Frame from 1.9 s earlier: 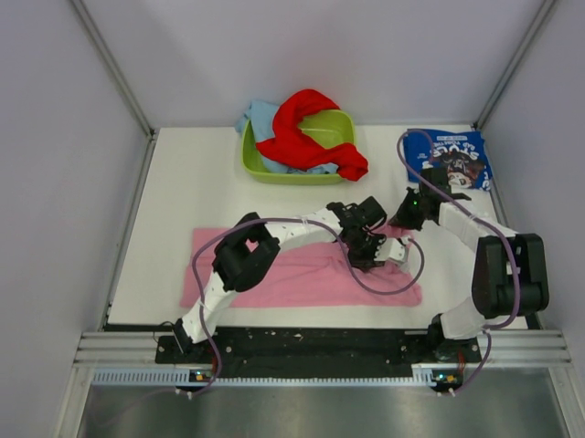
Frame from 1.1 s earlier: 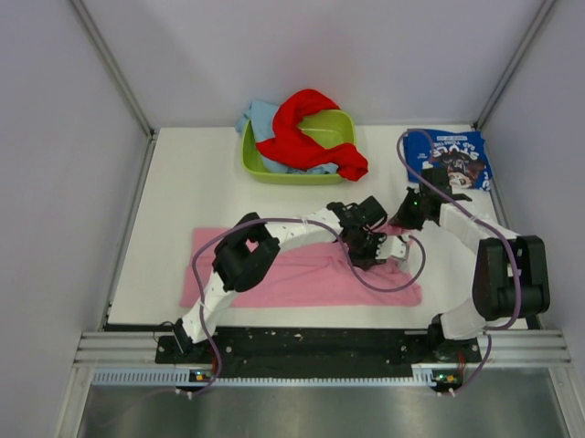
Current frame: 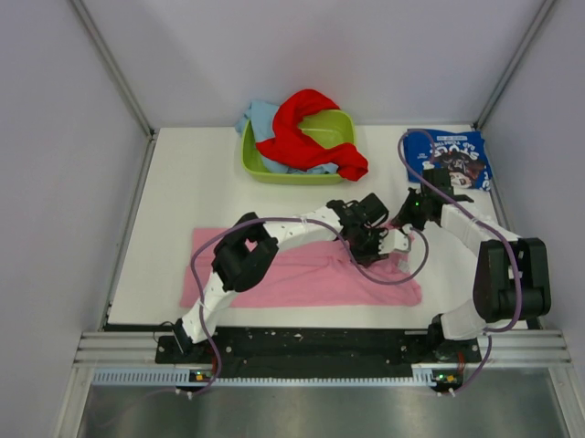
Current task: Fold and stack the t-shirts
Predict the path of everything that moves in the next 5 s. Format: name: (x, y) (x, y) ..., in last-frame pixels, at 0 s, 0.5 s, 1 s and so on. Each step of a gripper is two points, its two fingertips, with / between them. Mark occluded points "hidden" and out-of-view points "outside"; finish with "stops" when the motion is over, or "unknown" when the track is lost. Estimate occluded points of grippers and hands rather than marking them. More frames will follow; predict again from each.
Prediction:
pink t-shirt: (302, 268) (302, 268) (302, 268) (302, 268) (302, 268) (302, 268) (306, 256) (310, 244) (310, 243) (315, 247) (315, 247)
robot's left gripper: (369, 261)/(369, 267) (368, 265)/(368, 265) (349, 257)/(349, 257) (341, 271)/(341, 271) (336, 277)/(335, 281) (321, 250)/(320, 257) (223, 239)/(226, 243) (216, 238)/(220, 243) (218, 262)/(220, 268) (214, 251)/(221, 265) (208, 267)/(220, 276)
robot's right gripper: (393, 223)/(393, 223) (393, 223)/(394, 224) (397, 254)/(397, 254) (394, 282)/(394, 282) (391, 292)/(396, 296) (399, 245)/(399, 245) (391, 217)/(392, 217) (393, 188)/(393, 188) (405, 215)/(405, 215) (376, 180)/(390, 181) (271, 321)/(266, 301)

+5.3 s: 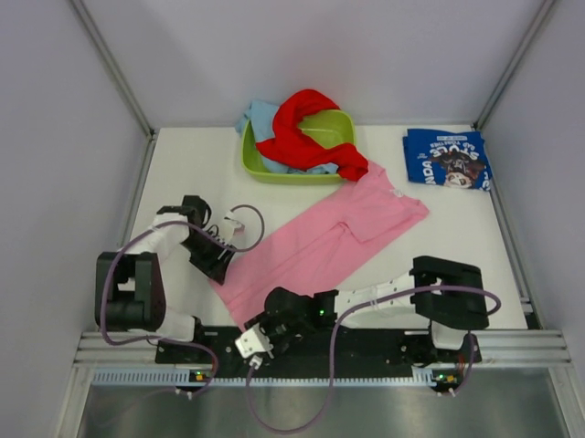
pink t-shirt: (315, 247) (315, 247) (322, 244) (341, 230) (345, 227) (346, 227) (346, 227) (346, 227) (346, 229) (343, 243) (338, 265)
robot's left gripper: (212, 274)/(223, 283) (213, 277)/(220, 283) (227, 276)/(227, 276) (274, 224)/(274, 224) (305, 209)/(305, 209) (309, 210)/(309, 210) (310, 207)/(315, 212) (293, 182)/(301, 196) (275, 230)/(285, 243) (275, 267)/(276, 269) (274, 285)/(277, 296)
robot's right gripper: (258, 349)/(249, 332) (253, 343)/(248, 335) (253, 332)/(253, 331) (304, 272)/(305, 272) (340, 246)/(341, 246) (352, 246)/(352, 246) (360, 242)/(368, 235) (342, 218)/(358, 210) (365, 248)/(382, 253) (372, 253)/(373, 253) (372, 242)/(388, 245)

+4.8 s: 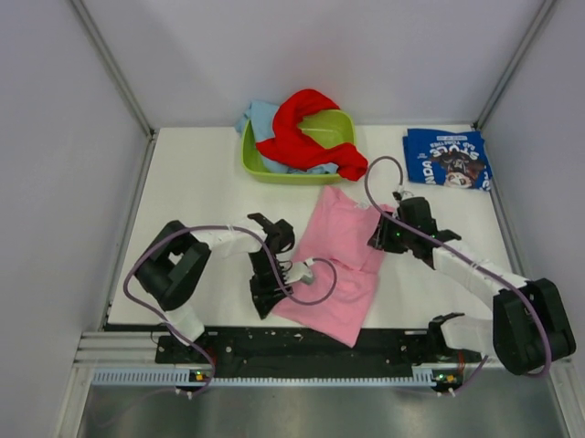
robot's left gripper: (263, 308)/(265, 318) (295, 249)/(302, 261) (306, 254)/(306, 254) (303, 252)/(303, 252) (303, 249)/(303, 249) (296, 222)/(300, 234) (285, 298)/(275, 319) (290, 299)/(280, 319) (288, 300)/(285, 305) (284, 302)/(284, 302) (279, 311)/(279, 311)
robot's right gripper: (370, 242)/(379, 244) (368, 272)/(386, 278) (369, 284)/(370, 285) (371, 273)/(371, 273) (378, 268)/(379, 268) (369, 235)/(385, 230) (361, 324)/(356, 303) (368, 336)/(358, 319) (363, 331)/(360, 326) (364, 339)/(355, 329) (358, 342)/(357, 342)

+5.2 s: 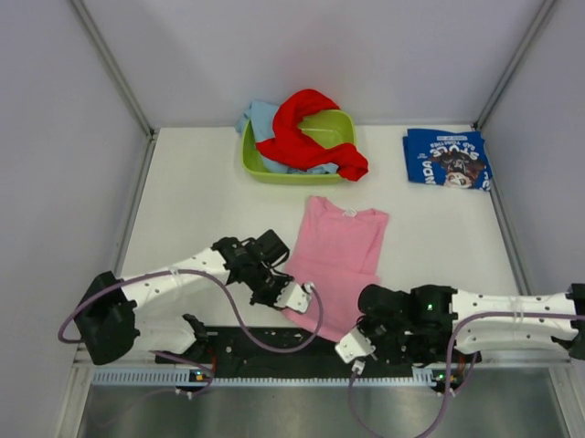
pink t-shirt: (336, 269) (340, 245) (342, 232) (345, 226) (348, 223) (349, 222) (349, 222) (343, 234) (336, 245) (333, 252) (327, 249)
robot's left gripper: (281, 309)/(281, 309) (303, 245)/(303, 245) (314, 205)/(314, 205) (324, 187)/(324, 187) (325, 187)/(325, 187) (318, 175)/(324, 186) (327, 206)/(329, 215) (318, 241)/(319, 250) (294, 240)/(298, 254) (291, 214)/(300, 226) (288, 225)/(288, 226)
robot's right gripper: (357, 339)/(357, 338) (363, 273)/(363, 273) (377, 228)/(377, 228) (393, 208)/(393, 208) (394, 205)/(395, 205) (398, 191)/(407, 192) (371, 219)/(377, 221) (371, 246)/(377, 248) (375, 241)/(388, 246) (369, 242)/(384, 246) (371, 254)/(371, 254)

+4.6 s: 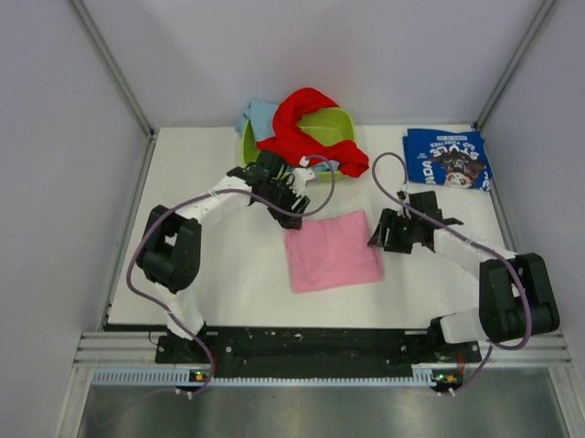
pink t-shirt: (333, 252) (326, 249) (324, 249) (323, 248) (320, 246) (319, 245) (317, 245) (315, 248) (340, 229) (371, 215) (403, 181)
robot's left gripper: (291, 216)/(301, 228) (287, 225)/(287, 226) (278, 215)/(287, 224) (282, 221)/(284, 223) (280, 218)/(281, 218) (266, 203)/(275, 210) (273, 238)/(280, 242) (275, 239)/(280, 241) (252, 212)/(268, 223) (247, 208)/(264, 220) (244, 206)/(261, 220)
robot's right gripper: (369, 244)/(383, 248) (370, 254)/(370, 254) (367, 228)/(378, 231) (356, 212)/(360, 214) (359, 214)/(359, 214) (352, 219)/(375, 222) (333, 228)/(348, 233) (337, 239)/(338, 239) (362, 216)/(363, 216) (401, 194)/(402, 194) (419, 162)/(420, 161)

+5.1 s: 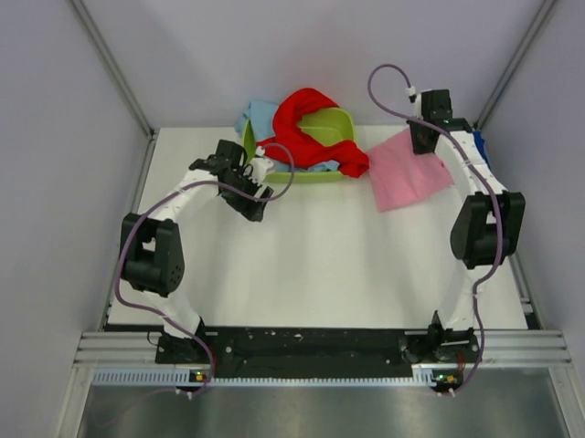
pink t-shirt: (409, 169) (419, 149) (427, 140) (443, 138) (448, 139) (450, 145) (454, 147) (456, 148) (456, 148) (455, 155) (455, 156)
robot's right gripper: (421, 150)/(422, 150) (429, 121)/(429, 121) (444, 116)/(445, 115) (471, 114)/(472, 114) (478, 119)/(483, 117) (455, 117)/(480, 107) (411, 150)/(428, 141) (415, 156)/(423, 151) (421, 153)/(421, 153) (431, 148)/(431, 147) (406, 181)/(416, 172)

